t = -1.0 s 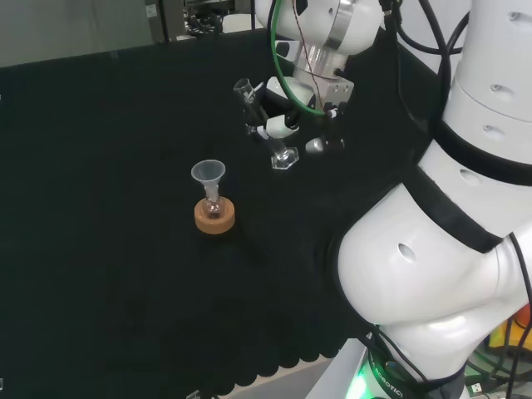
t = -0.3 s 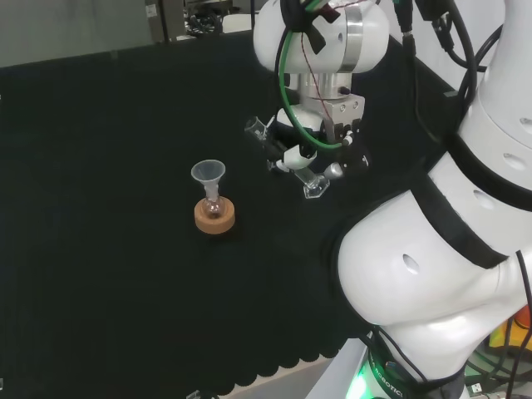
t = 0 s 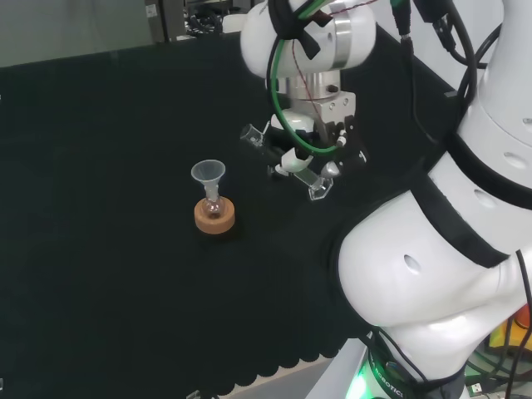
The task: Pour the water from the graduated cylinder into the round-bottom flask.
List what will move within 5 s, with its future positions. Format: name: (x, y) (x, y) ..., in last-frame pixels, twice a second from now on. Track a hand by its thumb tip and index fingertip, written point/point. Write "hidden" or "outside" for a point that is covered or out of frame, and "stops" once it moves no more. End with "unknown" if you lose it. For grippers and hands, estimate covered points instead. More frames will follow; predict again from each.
clear glass graduated cylinder: (285, 160) (276, 157) (271, 161) (273, 167) (273, 163) (271, 160) (270, 158) (269, 156) (269, 155) stops
white five-fingered robot hand: (280, 171)/(270, 170) (270, 169)/(262, 170) (266, 173)/(259, 176) (267, 180)/(261, 183) (267, 177)/(261, 181) (264, 175)/(259, 178) (263, 173)/(258, 176) (263, 172)/(258, 175) stops

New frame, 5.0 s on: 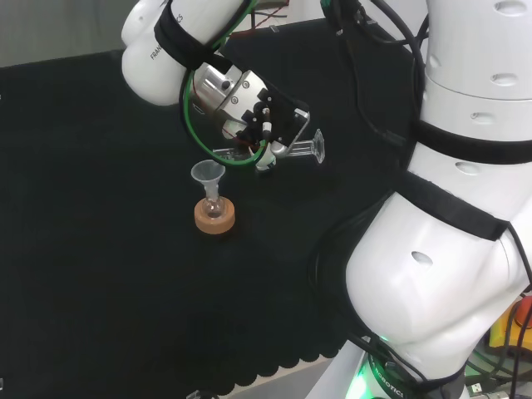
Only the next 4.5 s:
clear glass graduated cylinder: (268, 151) (265, 150) (265, 148) (265, 146) (264, 146) (264, 147) (263, 147) (267, 138) (270, 128) (274, 119)
white five-fingered robot hand: (261, 168)/(258, 172) (259, 168)/(256, 172) (259, 165)/(256, 169) (259, 163)/(256, 167) (259, 163)/(256, 167) (258, 163)/(255, 168) (258, 164)/(254, 168) (262, 153)/(257, 157) (265, 142)/(259, 145) (269, 131)/(262, 134)

